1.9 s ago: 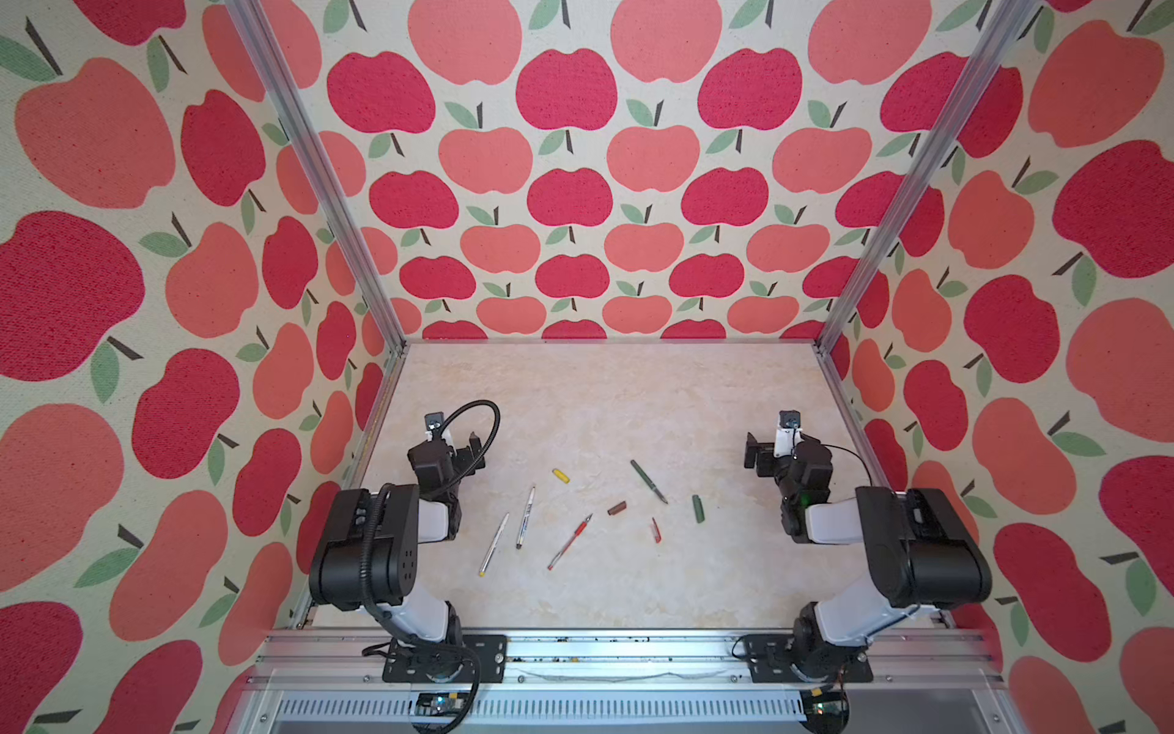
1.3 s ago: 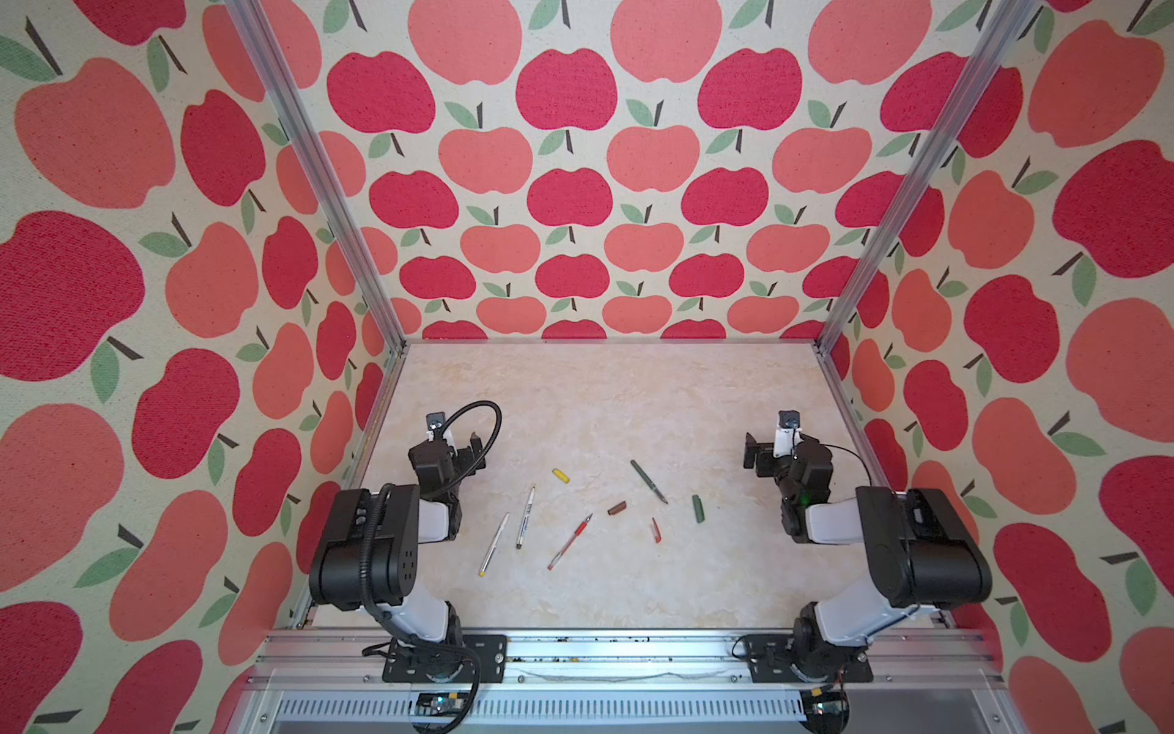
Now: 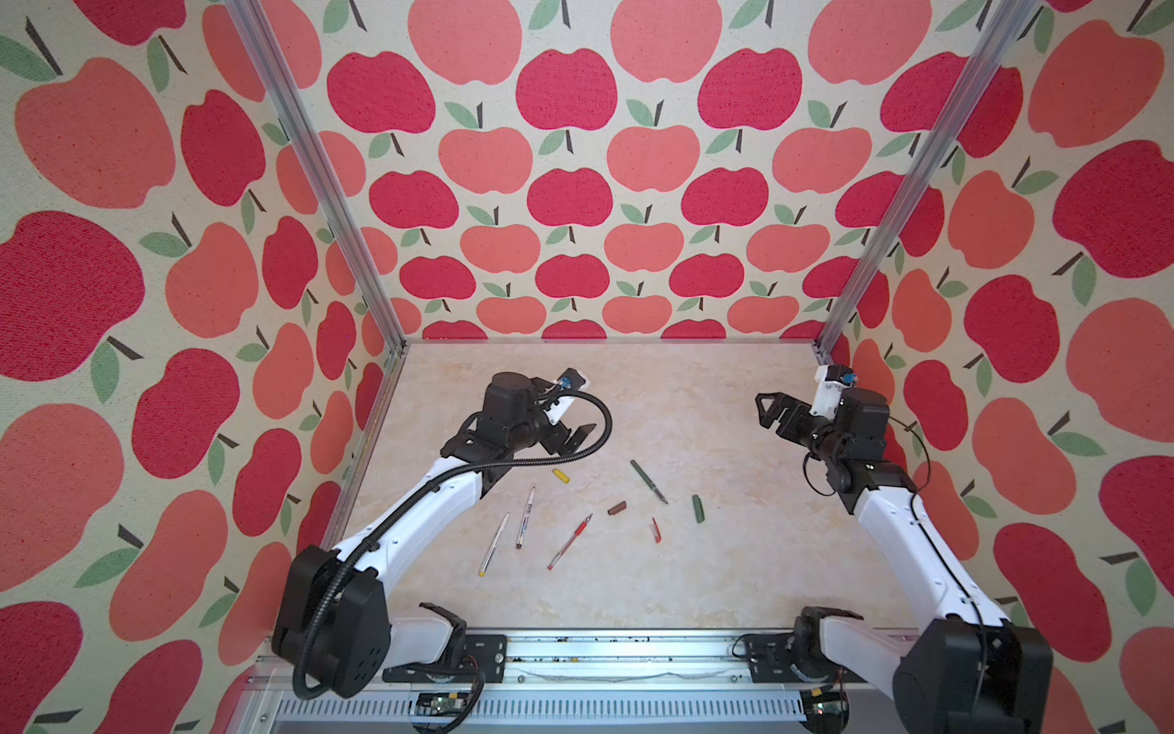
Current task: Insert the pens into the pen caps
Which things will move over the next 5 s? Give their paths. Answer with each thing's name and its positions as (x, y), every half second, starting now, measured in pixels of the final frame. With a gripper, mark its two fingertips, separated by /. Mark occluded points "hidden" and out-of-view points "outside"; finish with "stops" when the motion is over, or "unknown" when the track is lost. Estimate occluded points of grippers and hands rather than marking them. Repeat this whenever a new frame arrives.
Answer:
green pen: (649, 481) (649, 481) (658, 482) (679, 472) stops
left gripper: (569, 398)/(594, 428) (633, 455)/(633, 484) (641, 479)/(637, 503) (646, 468)/(642, 493) (655, 426)/(649, 461) (672, 456)/(663, 487) (677, 462)/(668, 489) (682, 467)/(673, 491) (684, 470)/(675, 492) (685, 467)/(675, 491) (675, 452)/(670, 483)
right gripper: (759, 420)/(759, 395) (759, 436)/(756, 413) (762, 439)/(759, 417) (762, 440)/(758, 418) (750, 451)/(741, 437) (762, 457)/(752, 442) (765, 455)/(753, 440) (767, 454)/(754, 438) (769, 453)/(754, 435) (764, 452)/(750, 434) (746, 453)/(735, 438)

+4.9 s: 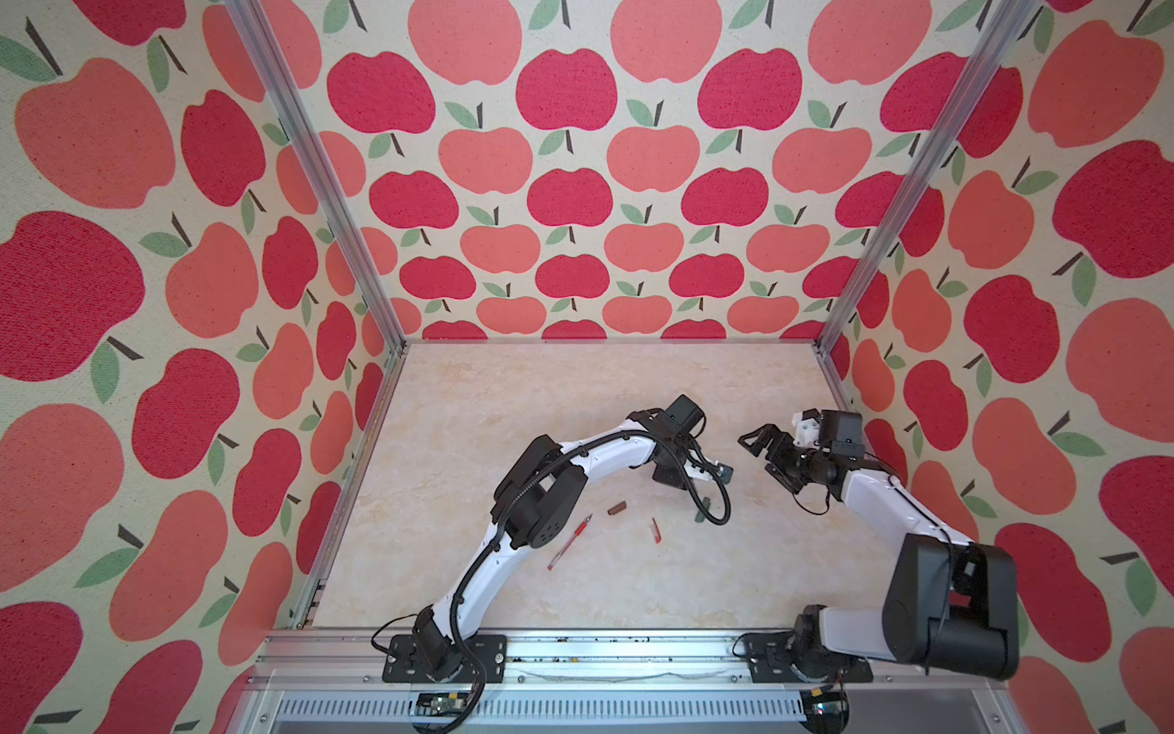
green pen: (686, 473) (686, 473) (686, 473) (684, 473) (679, 474) (676, 474) (646, 460) (616, 462) stops
left gripper: (686, 462)/(677, 490) (631, 412)/(644, 457) (597, 391)/(620, 445) (594, 405)/(617, 453) (590, 402)/(618, 444) (582, 399)/(613, 439) (558, 403)/(597, 445) (530, 408)/(571, 455) (544, 408)/(578, 457) (579, 413)/(596, 454) (593, 453)/(594, 479)
right gripper: (754, 455)/(739, 439) (715, 446)/(719, 434) (684, 451)/(700, 442) (671, 466)/(690, 458) (667, 466)/(682, 461) (664, 466)/(676, 461) (637, 457)/(648, 453) (607, 472)/(615, 460) (609, 476)/(618, 457) (670, 452)/(670, 436) (703, 461)/(699, 448)

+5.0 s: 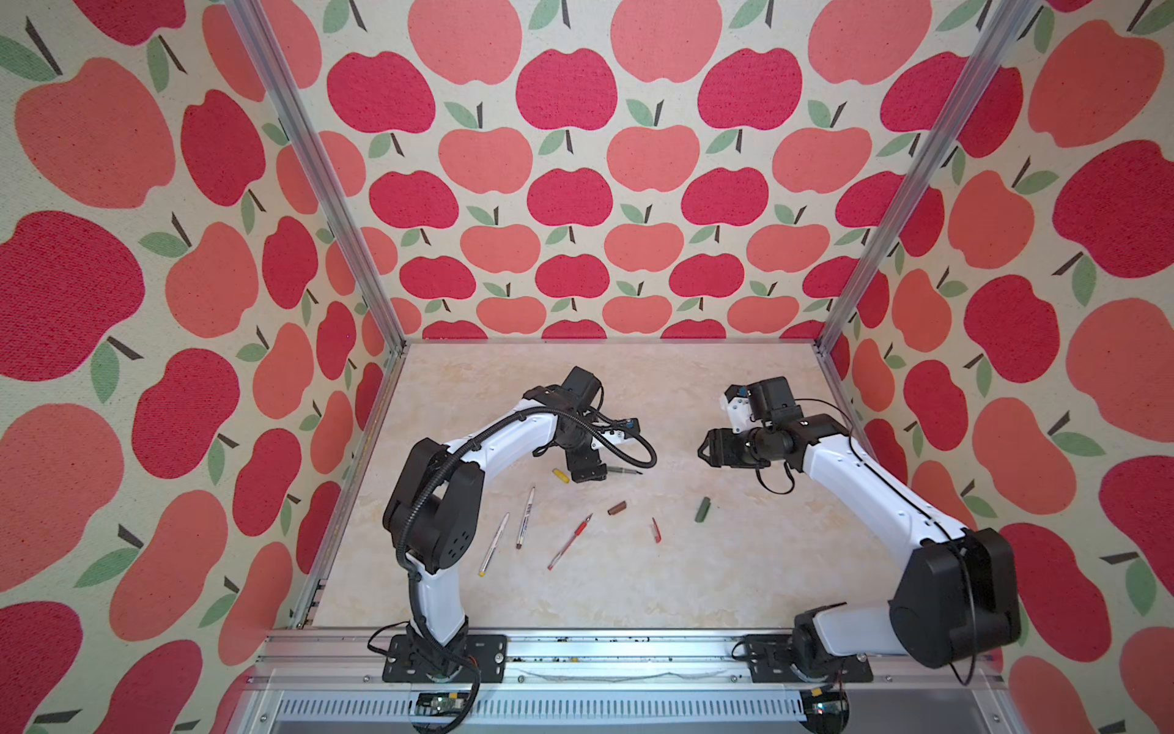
green pen: (614, 468) (614, 468) (614, 468) (615, 467) (616, 466) (606, 452) (595, 437) (587, 426) (585, 424) (585, 425) (588, 466)
left gripper: (593, 453)/(594, 479) (598, 457)/(598, 475) (598, 461)/(598, 475) (599, 462)/(599, 474) (600, 464)/(600, 473) (591, 453)/(593, 462) (582, 442)/(587, 450) (574, 433)/(581, 440) (573, 432)/(580, 439) (572, 428)/(581, 439) (569, 419)/(588, 441)
right gripper: (703, 461)/(699, 448) (712, 466)/(708, 453) (714, 470)/(710, 457) (717, 468)/(714, 455) (721, 466)/(717, 453) (716, 480)/(724, 473) (712, 494)/(732, 493) (705, 484)/(735, 490) (713, 492)/(744, 498) (702, 511)/(735, 513) (696, 517)/(729, 519)

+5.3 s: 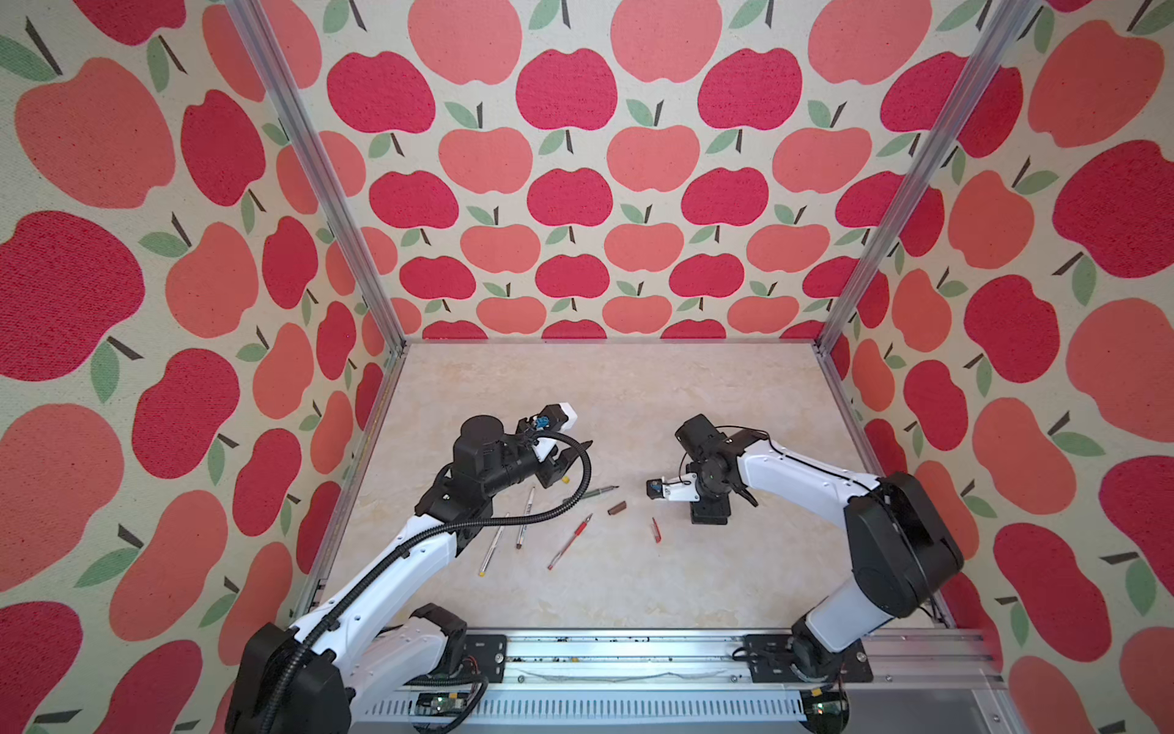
green pen: (591, 495) (591, 495) (591, 495) (591, 495) (591, 495) (591, 495) (591, 495) (591, 495) (593, 490) (599, 478) (604, 465)
left gripper: (567, 413)/(593, 442) (580, 415)/(600, 457) (579, 416)/(602, 457) (577, 415)/(601, 457) (576, 415)/(600, 457) (585, 433)/(604, 469) (587, 467)/(599, 493) (582, 486)/(590, 504) (581, 488)/(587, 500) (586, 478)/(591, 488) (590, 468)/(595, 476)
right gripper: (693, 519)/(726, 521) (699, 517)/(732, 517) (698, 520)/(726, 517) (699, 515)/(720, 514) (692, 501)/(708, 502) (684, 462)/(694, 459) (697, 440)/(701, 431) (708, 437)/(710, 426) (712, 433)/(713, 422) (716, 425)/(718, 414) (720, 416)/(722, 405)

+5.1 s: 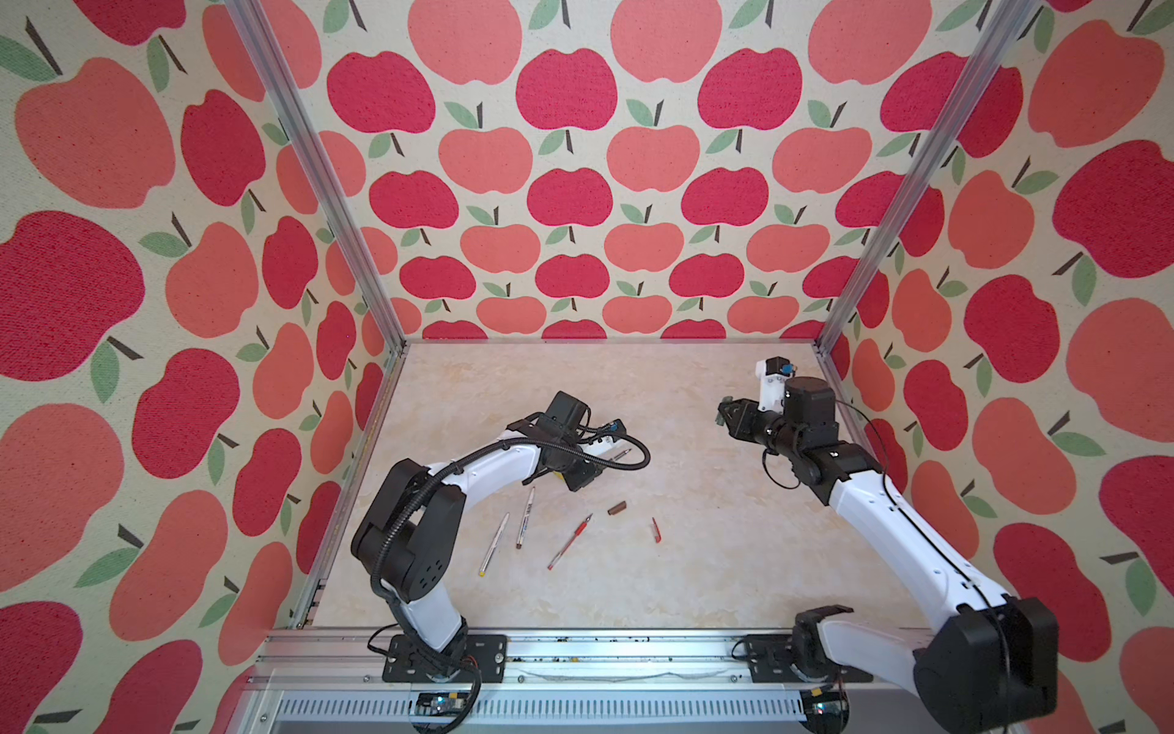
green pen: (605, 462) (620, 437) (626, 435) (628, 435) (629, 435) (630, 434) (631, 430) (630, 428) (627, 429) stops
green pen cap: (723, 411) (693, 404) (664, 385) (655, 386) (651, 390) (647, 394) (645, 395) (641, 397) (636, 402) (632, 407) (627, 413)
left gripper: (591, 466)/(596, 473) (605, 446)/(611, 453) (613, 444)/(618, 451) stops
right gripper: (721, 415)/(723, 404) (693, 407)/(695, 398) (662, 389)/(668, 382) (653, 390)/(658, 382) (650, 394)/(655, 385) (647, 397)/(651, 388) (645, 398)/(648, 389) (641, 399)/(644, 391) (636, 403)/(640, 396) (632, 409)/(635, 402) (627, 415)/(631, 407)

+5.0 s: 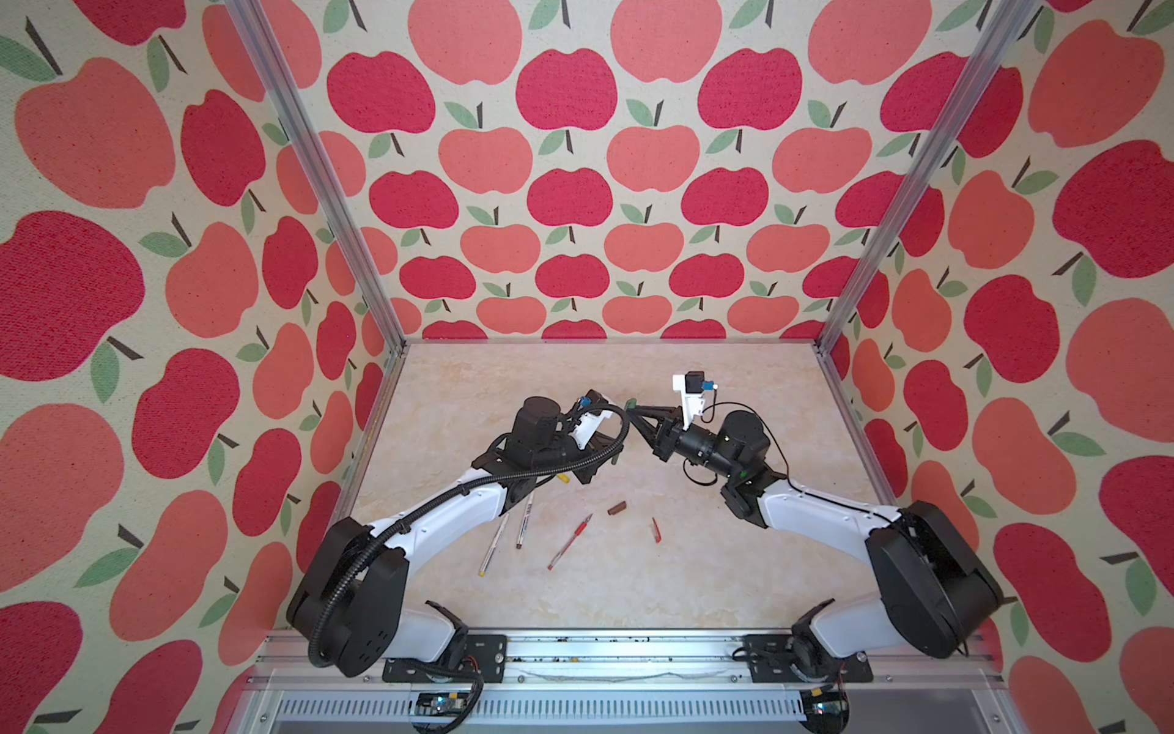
green pen: (622, 435) (624, 429) (626, 423) (639, 432) (660, 452) (667, 472) (672, 482) stops
green pen cap: (627, 413) (631, 406) (635, 399) (653, 413) (681, 440) (690, 468) (697, 481) stops
left gripper: (616, 442)/(622, 450) (617, 436)/(623, 444) (618, 430)/(623, 439) (627, 439)/(632, 448) (642, 458)/(646, 466) (651, 472)/(653, 482) (657, 478)/(658, 492) (659, 476)/(659, 497) (624, 439)/(635, 464) (559, 426)/(585, 443) (517, 501)/(545, 505)
right gripper: (627, 415)/(631, 407) (630, 421)/(635, 412) (632, 427)/(639, 417) (680, 438)/(687, 420) (758, 451)/(764, 423) (774, 470)/(782, 440) (772, 476)/(778, 447) (768, 477)/(773, 450) (759, 475)/(761, 449) (723, 467)/(721, 445) (666, 457)/(662, 437)

